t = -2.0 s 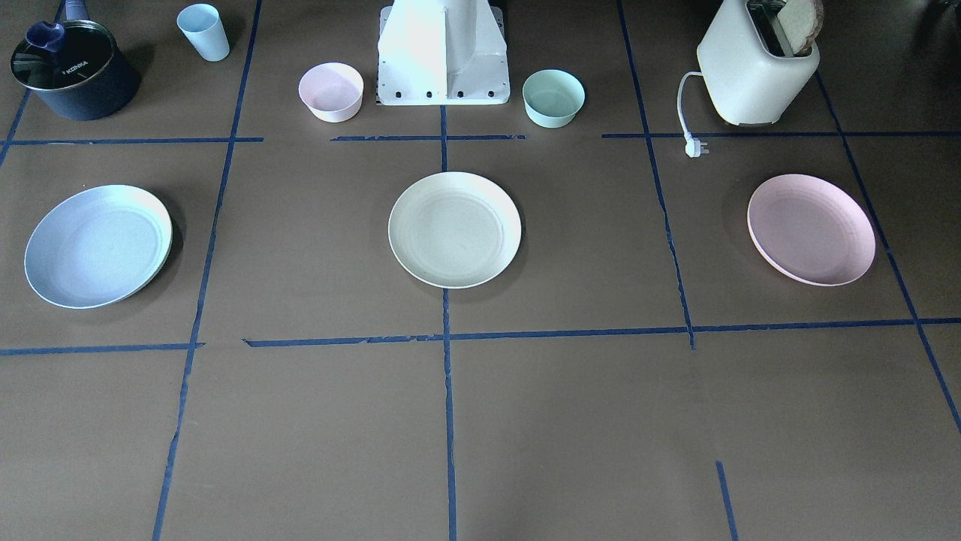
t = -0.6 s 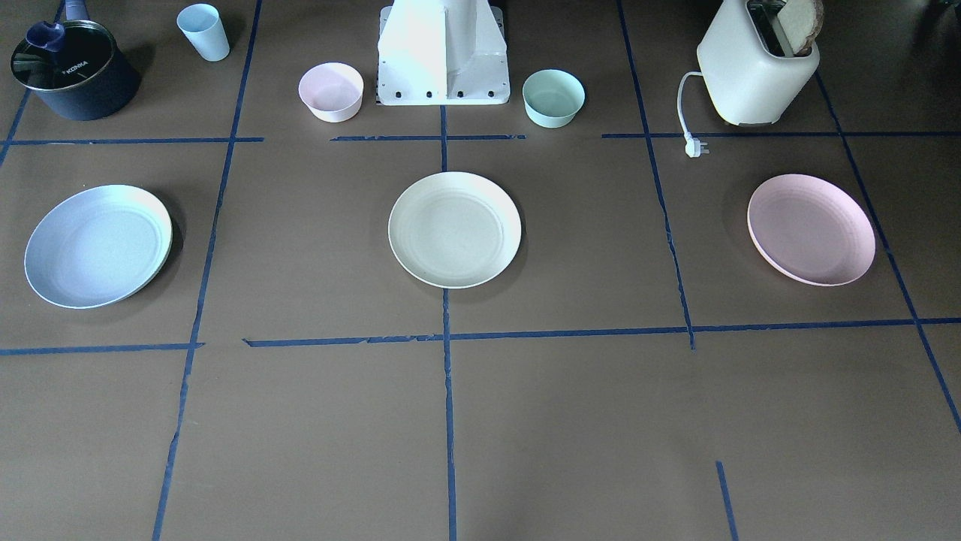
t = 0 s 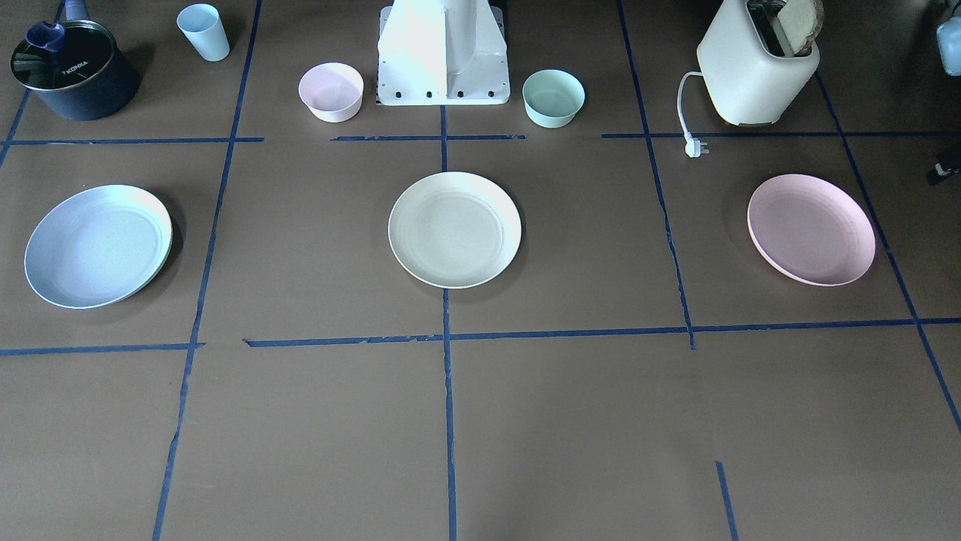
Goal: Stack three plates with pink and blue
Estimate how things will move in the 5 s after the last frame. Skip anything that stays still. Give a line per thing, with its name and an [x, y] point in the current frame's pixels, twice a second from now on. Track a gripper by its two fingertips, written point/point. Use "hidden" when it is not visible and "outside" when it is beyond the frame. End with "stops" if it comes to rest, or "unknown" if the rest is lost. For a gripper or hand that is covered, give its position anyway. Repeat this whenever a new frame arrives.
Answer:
pink plate: [811, 230] [808, 230] [805, 230] [748, 229] [632, 227] [516, 225] [473, 224] [464, 225] stops
light blue plate: [98, 246] [98, 246] [98, 246] [98, 246] [98, 246] [98, 246] [98, 246] [98, 246] [100, 246] [116, 243] [132, 239]
robot's left gripper: outside/[930, 182] [908, 225]/[867, 227] [878, 236]/[843, 239] [849, 247]/[845, 247] [756, 268]/[753, 267] [571, 241]/[569, 240] [541, 233]/[522, 225] [568, 225]/[524, 209] [596, 233]/[551, 218] [602, 225]/[556, 209] [605, 225]/[559, 210]
robot's right gripper: outside outside outside outside outside outside outside outside [29, 276]/outside [45, 277]/[1, 286] [51, 278]/[32, 282]

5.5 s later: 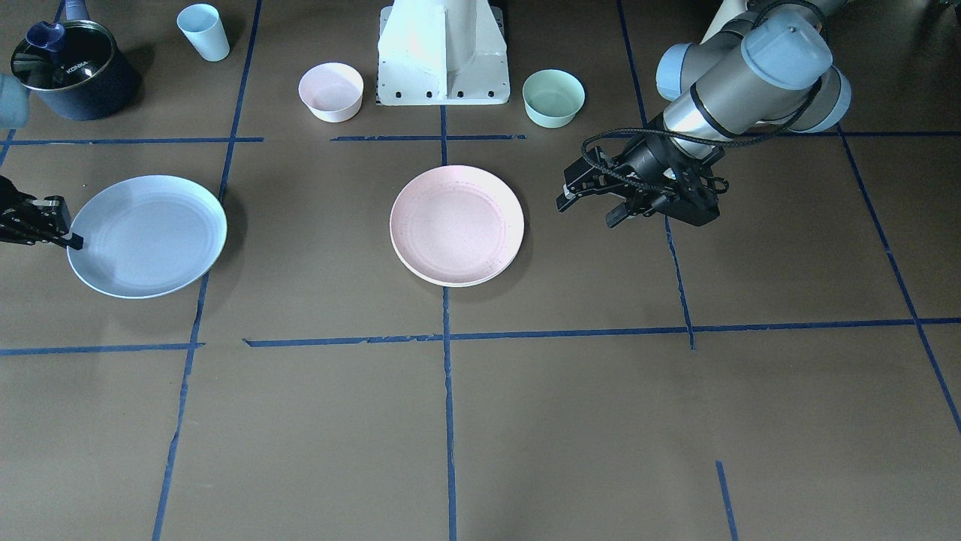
light blue plate: [147, 236] [282, 218] [417, 201] [450, 203] [452, 211] [454, 218] stops
robot's left gripper: [604, 224]/[558, 209] [605, 223]/[559, 207] [607, 225]/[561, 208] [614, 228]/[568, 212] [714, 257]/[667, 244] [925, 274]/[864, 259] outside outside outside stops
robot's right gripper: [80, 266]/[78, 267] [242, 230]/[240, 231] [376, 210]/[374, 211] [395, 222]/[368, 229] [260, 266]/[211, 273] [7, 277]/outside outside outside stops

